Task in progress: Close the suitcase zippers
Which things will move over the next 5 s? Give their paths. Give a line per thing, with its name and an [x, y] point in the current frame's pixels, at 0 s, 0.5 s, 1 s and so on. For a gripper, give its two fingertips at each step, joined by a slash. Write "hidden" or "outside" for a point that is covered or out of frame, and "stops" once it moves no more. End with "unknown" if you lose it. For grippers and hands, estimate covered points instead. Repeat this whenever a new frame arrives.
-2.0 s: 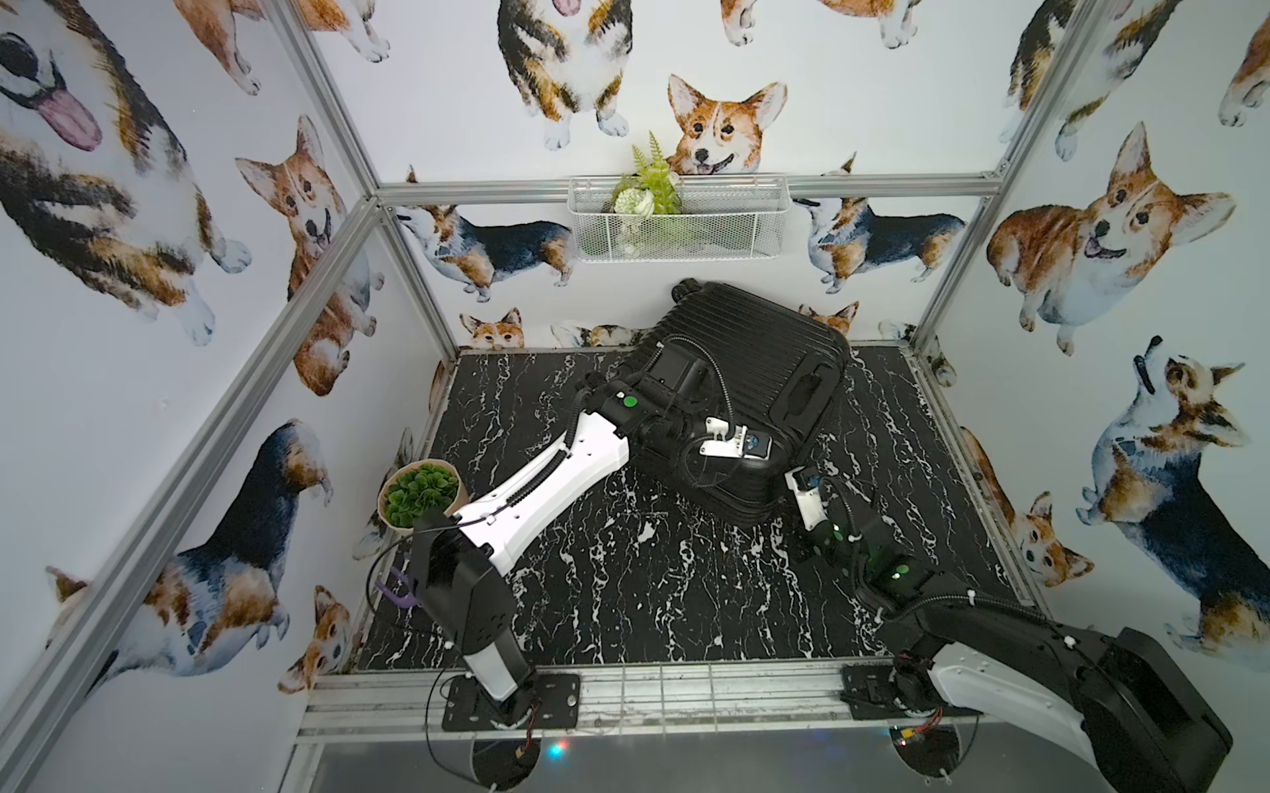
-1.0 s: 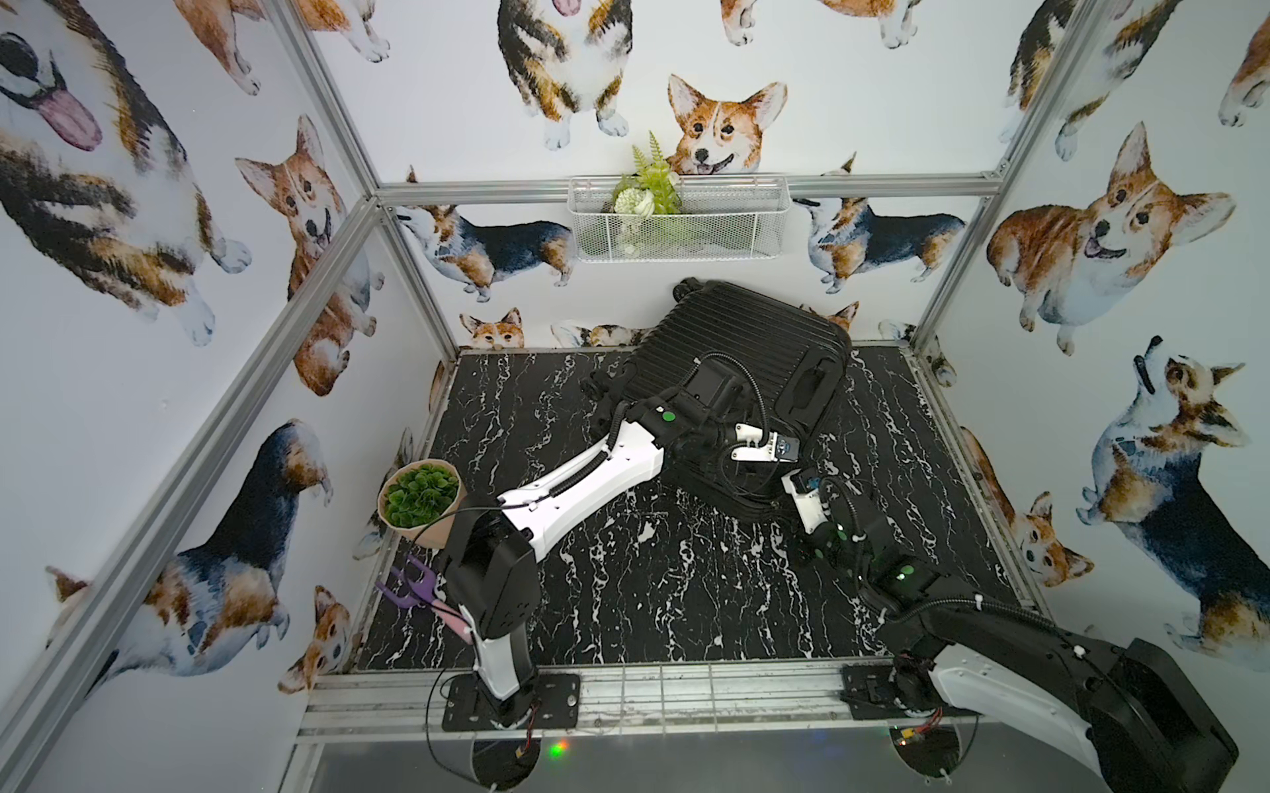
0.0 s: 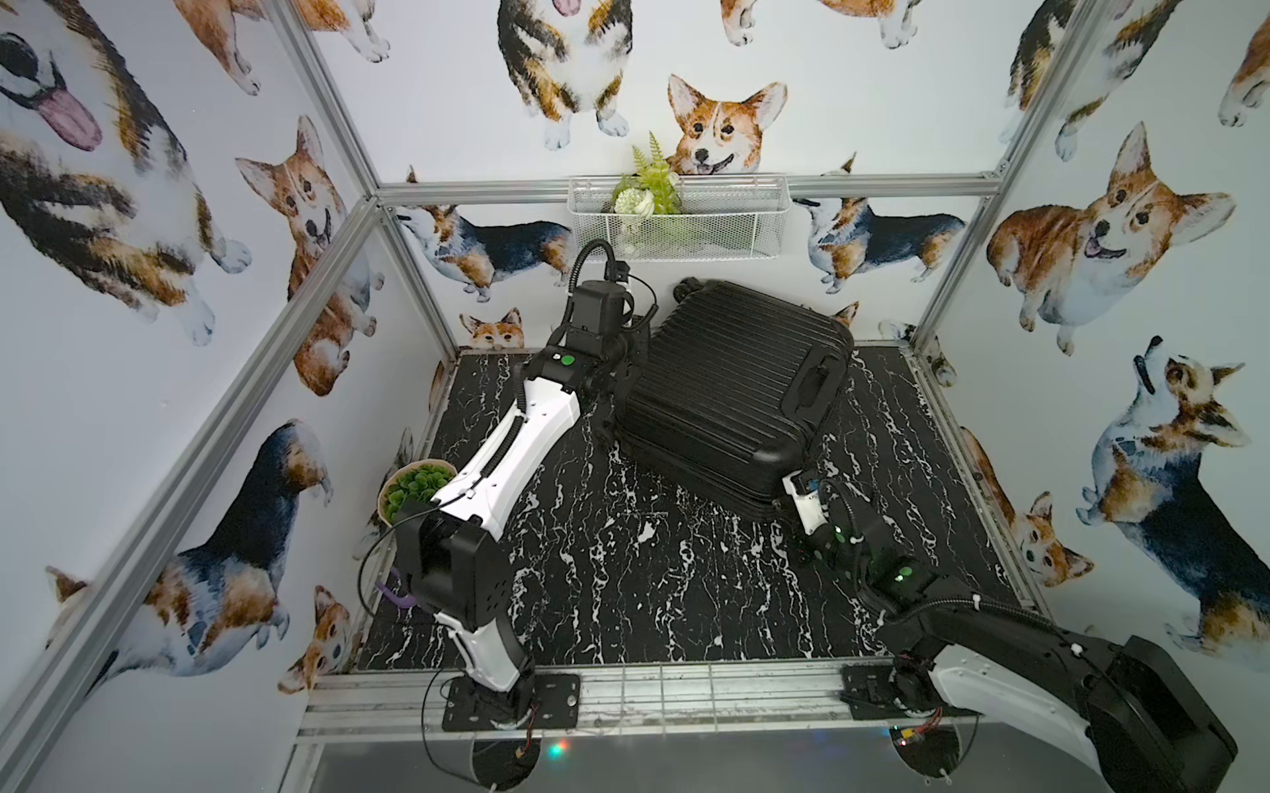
left gripper: [647, 349]/[641, 357] [644, 356]/[638, 364] [645, 367]/[639, 375] [647, 381]/[642, 389] [650, 396]/[644, 404] [644, 416]/[639, 423] [635, 438]/[631, 444] [636, 445]/[632, 451] [637, 451]/[633, 457] [636, 453]/[632, 458] [638, 466]/[633, 472]
right gripper: [776, 504]/[784, 500] [779, 504]/[787, 500] [790, 505]/[798, 501] [807, 508]/[815, 504] [824, 511]/[832, 507] [826, 511]/[834, 508] [823, 511]/[831, 508] [819, 511]/[827, 508] [815, 511]/[823, 508] [805, 510]/[813, 506] [791, 502]/[799, 498]

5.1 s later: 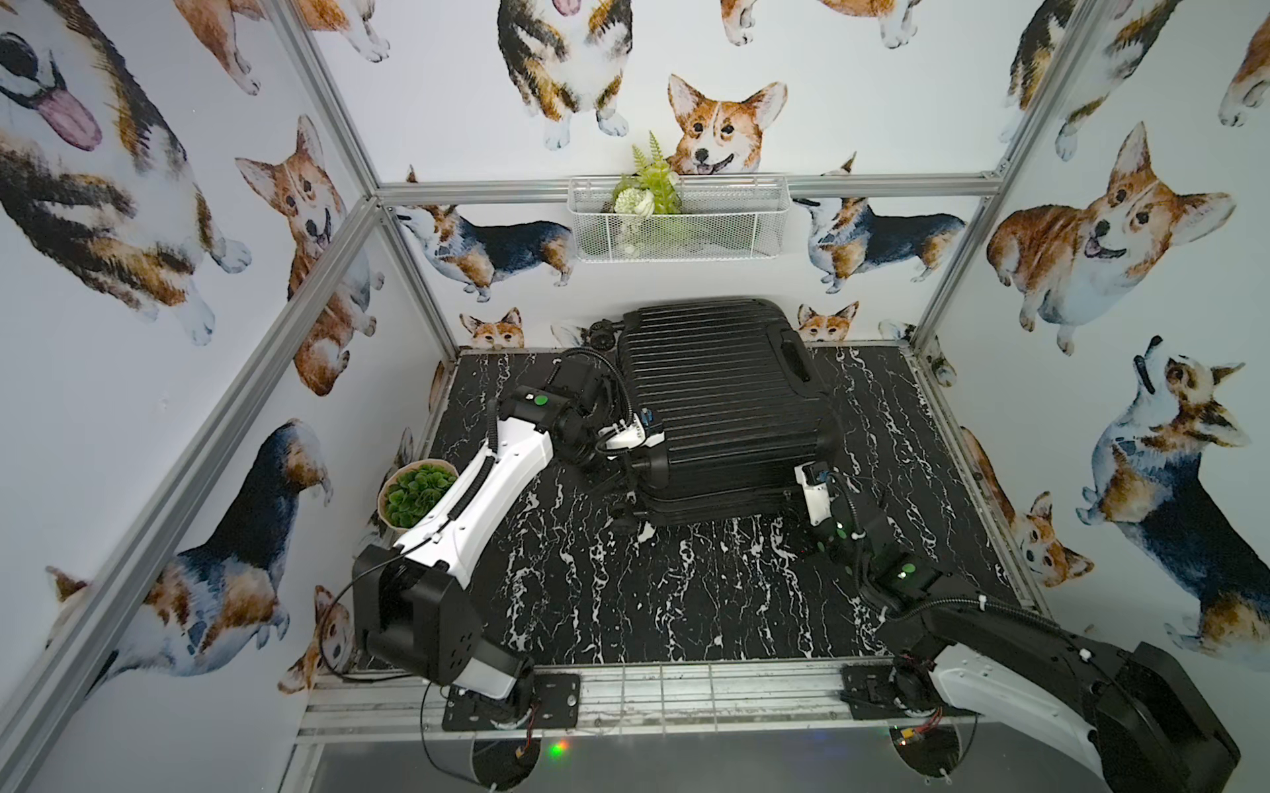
black hard-shell suitcase: [722, 408] [716, 408] [713, 406] [709, 403] [707, 400] [708, 397] [710, 396] [713, 395] [715, 394] [713, 393] [699, 393]
left gripper: [639, 470]/[633, 476] [663, 498]/[657, 504] [676, 500]/[670, 506] [688, 502]/[684, 509] [696, 501]/[692, 509] [685, 487]/[681, 495] [638, 443]/[636, 451] [583, 389]/[583, 399] [591, 384]/[589, 392] [594, 390]/[593, 398] [589, 423]/[589, 431]
right gripper: [788, 500]/[796, 496] [774, 496]/[782, 492] [758, 502]/[765, 497] [741, 508]/[748, 503] [729, 513]/[735, 507] [733, 510]/[739, 505] [739, 508]/[745, 502] [747, 505]/[753, 499] [753, 503]/[759, 497] [760, 498]/[766, 492] [775, 490]/[783, 486]

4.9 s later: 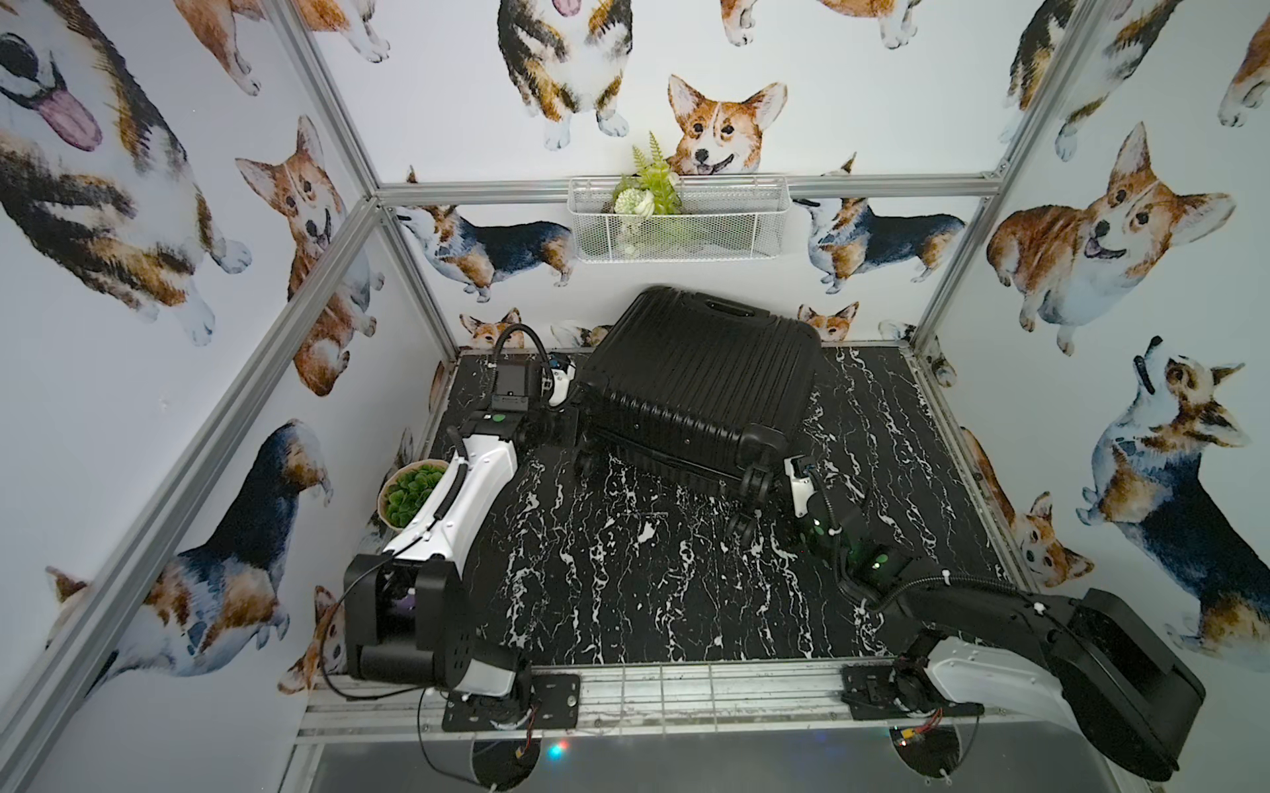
left gripper: [589, 418]/[589, 426] [589, 441]/[589, 449] [588, 454]/[588, 462] [586, 456]/[586, 464] [589, 460]/[589, 468] [601, 464]/[601, 472] [609, 466]/[609, 474] [661, 465]/[659, 472] [714, 463]/[710, 471] [766, 462]/[760, 470] [768, 440]/[762, 448]

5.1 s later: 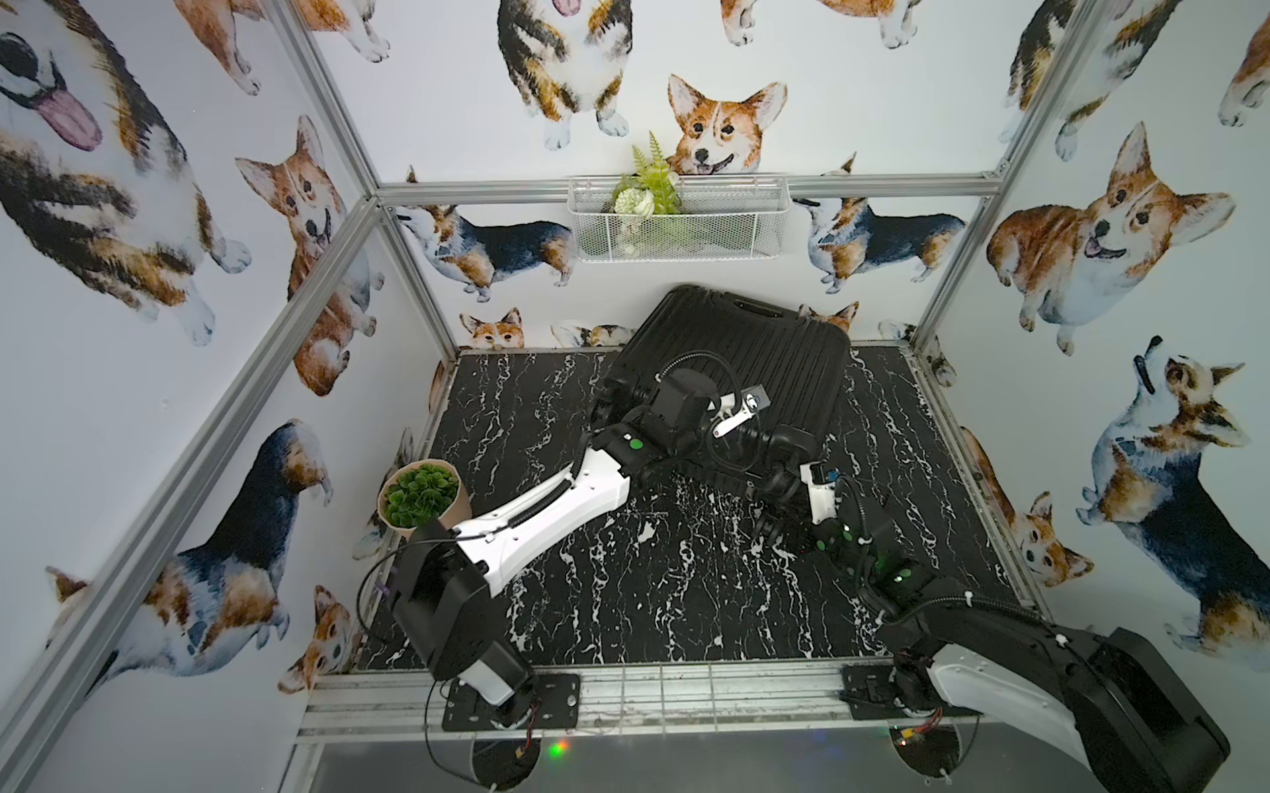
left gripper: [768, 436]/[762, 444] [653, 359]/[647, 367] [633, 353]/[629, 363] [629, 364]/[626, 374] [625, 375]/[623, 383] [620, 379]/[618, 387] [619, 382]/[617, 390] [599, 411]/[598, 421] [571, 447]/[576, 456] [548, 478]/[560, 482] [549, 483]/[561, 487]
right gripper: [780, 506]/[786, 500] [782, 508]/[788, 502] [778, 508]/[784, 502] [776, 508]/[782, 502] [775, 509]/[781, 503] [772, 507]/[778, 501] [776, 501]/[782, 495] [807, 504]/[814, 496] [837, 502]/[845, 495] [855, 492]/[865, 488] [849, 479]/[859, 474]

